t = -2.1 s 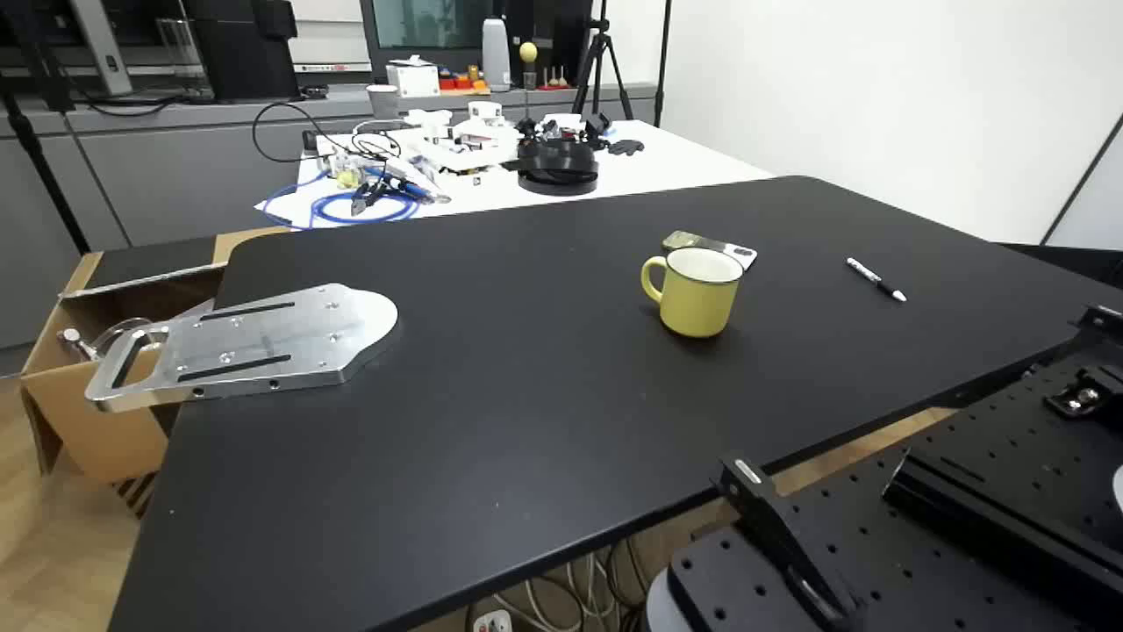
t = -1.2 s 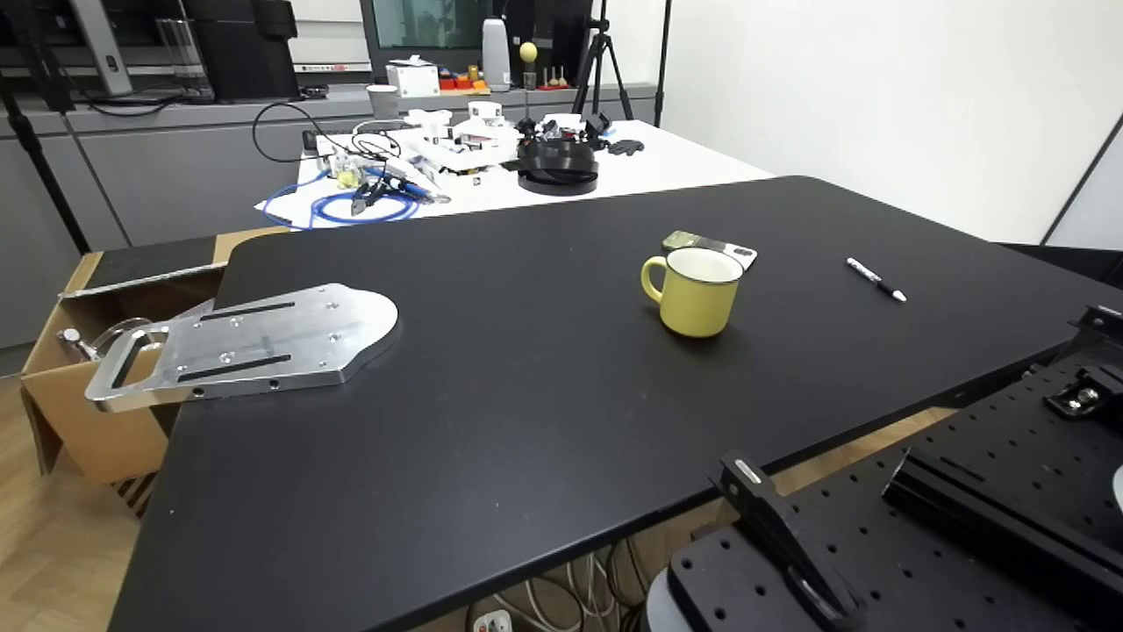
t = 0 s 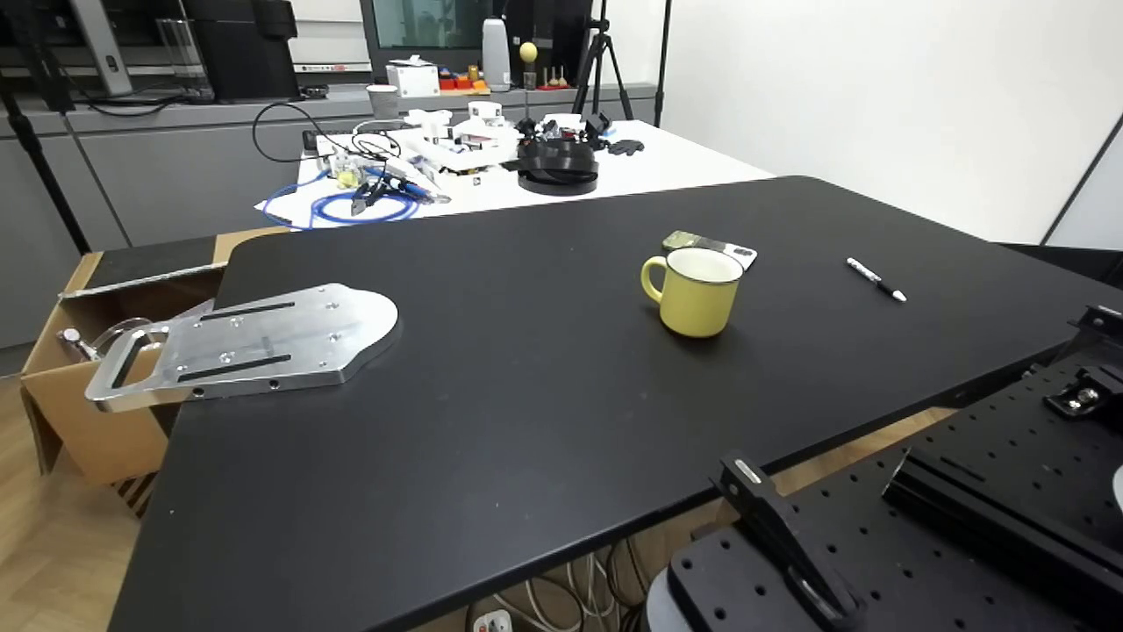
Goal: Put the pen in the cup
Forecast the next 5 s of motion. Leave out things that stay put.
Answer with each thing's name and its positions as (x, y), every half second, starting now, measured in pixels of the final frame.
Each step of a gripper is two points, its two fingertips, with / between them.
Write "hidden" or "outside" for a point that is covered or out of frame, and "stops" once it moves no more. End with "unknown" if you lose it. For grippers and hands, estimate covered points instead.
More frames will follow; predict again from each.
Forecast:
gripper: outside outside (928, 13)/(879, 10) (917, 95)/(866, 95) (931, 131)/(877, 131) (931, 132)/(877, 132) (929, 138)/(876, 138) (930, 186)/(877, 187) (932, 220)/(879, 222) (925, 223)/(874, 225) (921, 221)/(871, 223)

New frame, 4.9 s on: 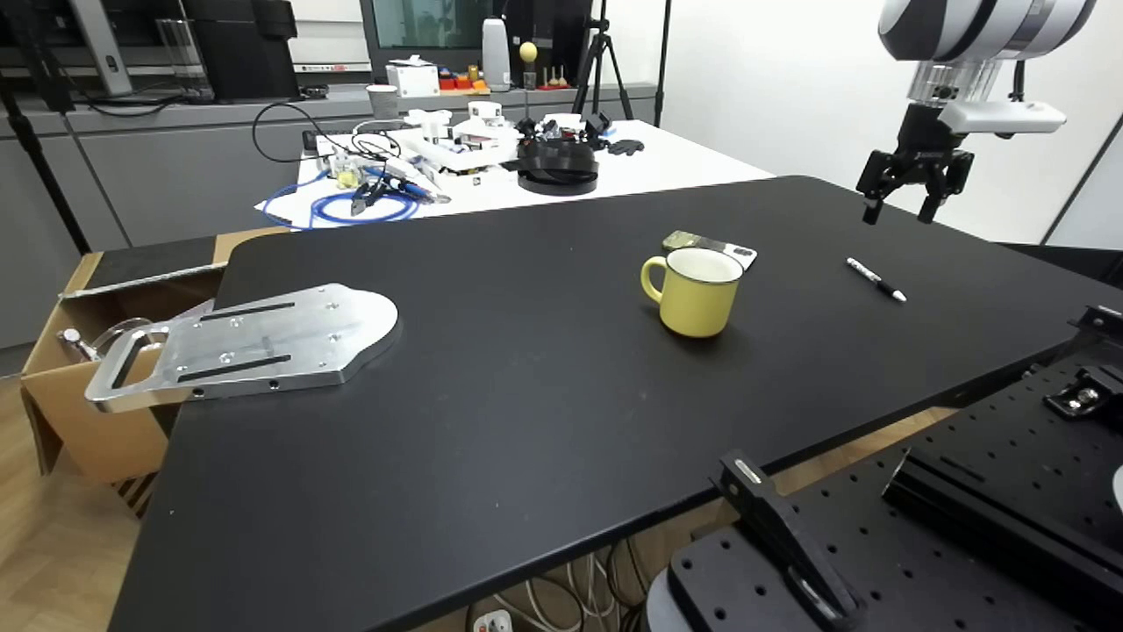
gripper: (921, 221)/(871, 223) (920, 223)/(870, 225) (920, 224)/(871, 226) (920, 224)/(870, 226) (921, 226)/(872, 228) (922, 227)/(872, 228) (920, 226)/(870, 228) (908, 241)/(859, 241) (905, 256)/(857, 257) (902, 264)/(854, 265) (906, 270)/(858, 271)

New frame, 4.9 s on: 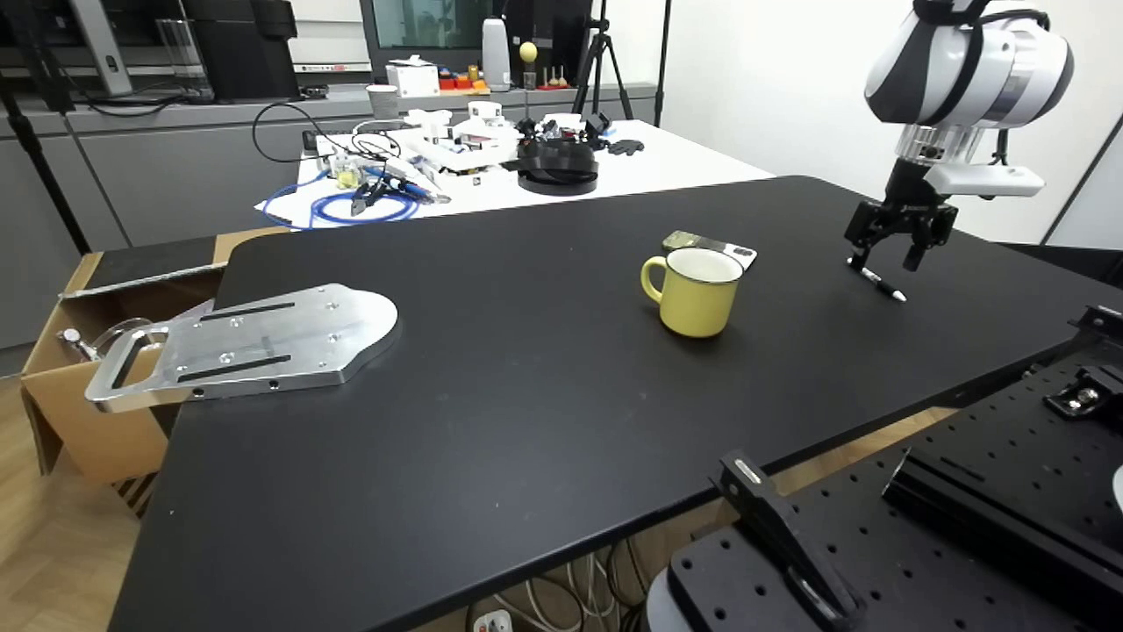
black and white pen: (876, 279) (876, 279) (876, 279) (879, 279) (885, 276) (882, 256) (867, 225) (857, 192) (856, 158) (848, 140) (821, 154)
gripper: (907, 269)/(858, 269) (906, 273)/(857, 273) (898, 278)/(862, 279) (884, 281)/(873, 281) (884, 282)/(877, 281) (888, 260)/(881, 259) (867, 231)/(859, 230) (857, 198)/(849, 197) (857, 167)/(848, 166) (849, 150)/(840, 149) (824, 161)/(815, 160)

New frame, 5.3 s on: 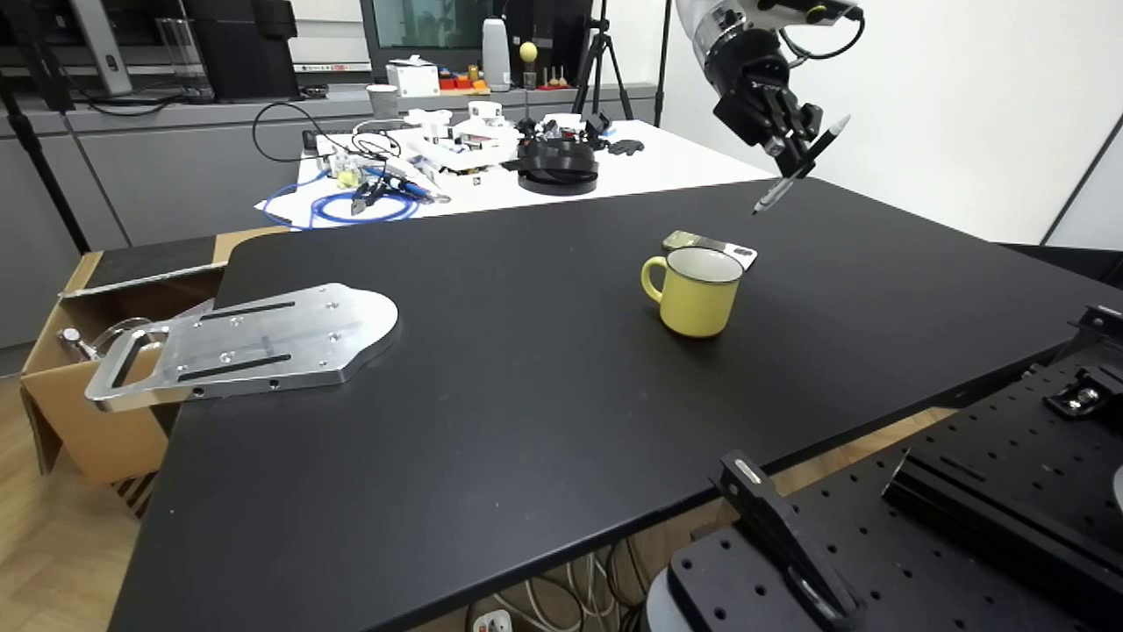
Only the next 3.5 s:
black and white pen: (802, 165) (776, 191) (754, 210) (742, 222) (737, 231) (725, 255) (714, 279) (707, 291)
gripper: (804, 175)/(795, 174) (777, 201)/(768, 200) (754, 220)/(746, 219) (745, 230)/(737, 229) (744, 236)/(736, 235) (741, 243)/(733, 242) (749, 243)/(714, 240) (753, 242)/(697, 238)

